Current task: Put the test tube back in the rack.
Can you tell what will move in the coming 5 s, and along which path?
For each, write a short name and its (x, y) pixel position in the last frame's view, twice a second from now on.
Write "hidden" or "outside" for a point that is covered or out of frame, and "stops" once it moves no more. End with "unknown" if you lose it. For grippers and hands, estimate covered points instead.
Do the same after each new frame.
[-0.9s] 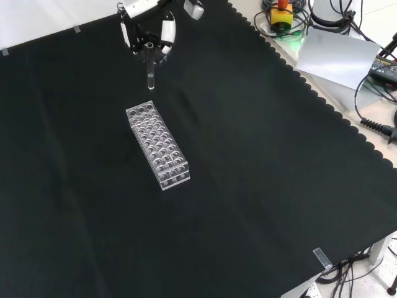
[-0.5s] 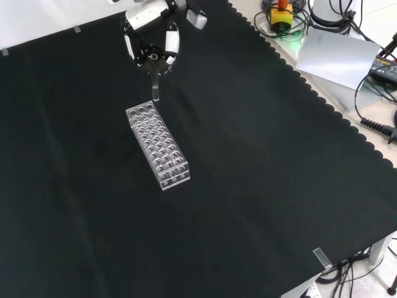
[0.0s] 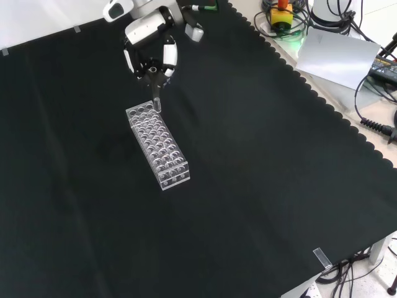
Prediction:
clear glass test tube: (155, 90) (155, 101) (156, 110) (157, 111) (158, 113) (158, 116) (160, 120) (162, 125) (163, 128) (161, 130) (160, 130)
robot's hand: (157, 84) (156, 96) (156, 103) (156, 106) (157, 107) (160, 111) (160, 114) (163, 120) (168, 126) (165, 125) (163, 116)

